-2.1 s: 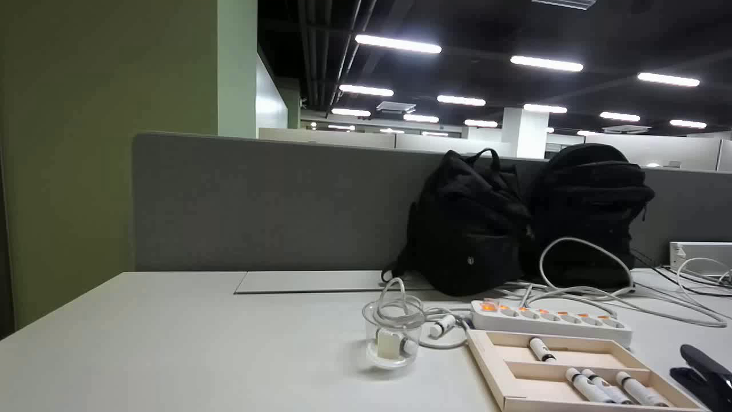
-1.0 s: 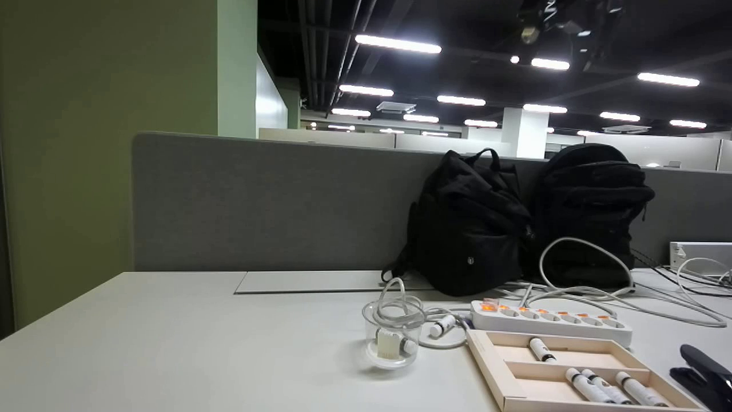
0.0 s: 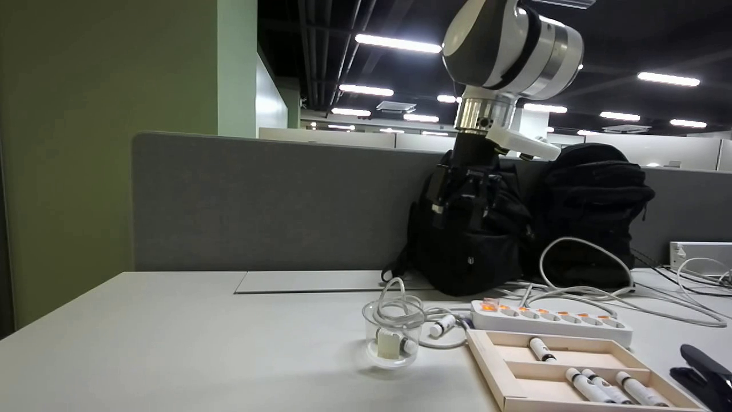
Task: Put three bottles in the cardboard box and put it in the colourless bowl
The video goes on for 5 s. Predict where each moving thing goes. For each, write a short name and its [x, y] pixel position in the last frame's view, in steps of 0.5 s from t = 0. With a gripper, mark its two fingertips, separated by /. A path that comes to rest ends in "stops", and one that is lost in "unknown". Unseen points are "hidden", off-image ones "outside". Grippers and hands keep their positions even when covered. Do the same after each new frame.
small white bottle: [443, 326] [443, 326] [443, 326] [443, 326] [443, 326] [443, 326] [443, 326] [443, 325] [443, 323] [427, 304] [394, 264]
gripper: [473, 227]/[440, 226] [474, 236]/[441, 235] [475, 285]/[443, 288] [457, 303]/[425, 306] [467, 292]/[434, 294] [474, 307]/[435, 302] [474, 321]/[433, 312] [469, 328]/[437, 321] [458, 325]/[445, 322] [435, 312]/[422, 308] [399, 270]/[387, 265]

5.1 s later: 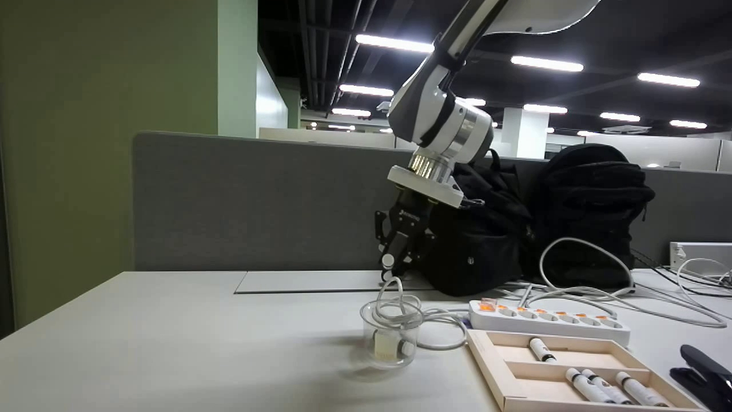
small white bottle: [390, 259] [395, 302] [401, 349] stops
small white bottle: [542, 351] [542, 351] [542, 351] [542, 351] [542, 351] [542, 351] [543, 352] [544, 352] [542, 351] [509, 324] [452, 292]
gripper: [395, 270]/[382, 264] [397, 287]/[383, 280] [428, 299]/[394, 282] [518, 281]/[471, 273] [565, 280]/[527, 284] [577, 300]/[540, 308] [573, 301]/[536, 309] [564, 340]/[525, 345] [556, 358]/[535, 360] [521, 335]/[510, 335] [449, 288]/[439, 285]

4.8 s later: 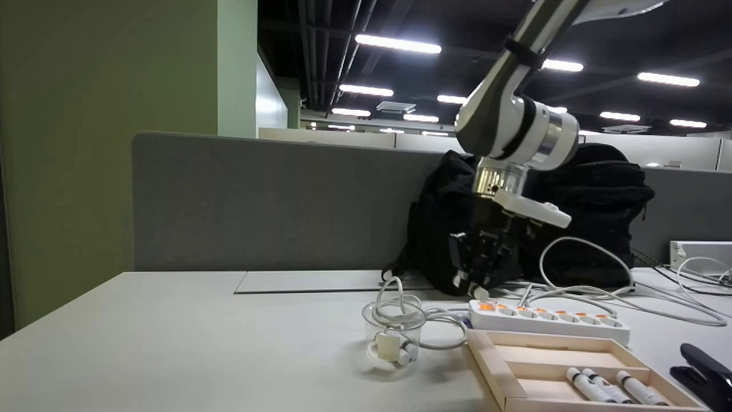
small white bottle: [471, 286] [422, 300] [406, 328] [400, 340] stops
small white bottle with dark base: [590, 388] [590, 388] [590, 388] [590, 388] [590, 388] [590, 388] [590, 388] [590, 388] [590, 388] [573, 381] [550, 372]
gripper: [477, 295]/[467, 293] [425, 306]/[414, 302] [422, 312]/[399, 300] [529, 287]/[497, 277] [624, 342]/[582, 343] [645, 381]/[597, 387] [628, 382]/[579, 388] [608, 381]/[560, 386] [604, 392]/[556, 398] [608, 408]/outside [567, 389]/[554, 391]

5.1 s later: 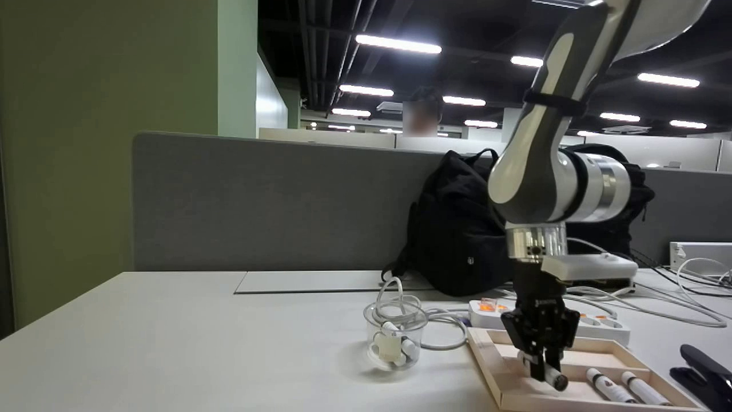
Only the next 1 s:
small white bottle with dark base: [543, 370] [460, 306] [404, 320]
gripper: [552, 374]/[539, 376] [463, 300]/[453, 300] [417, 304]/[402, 303]

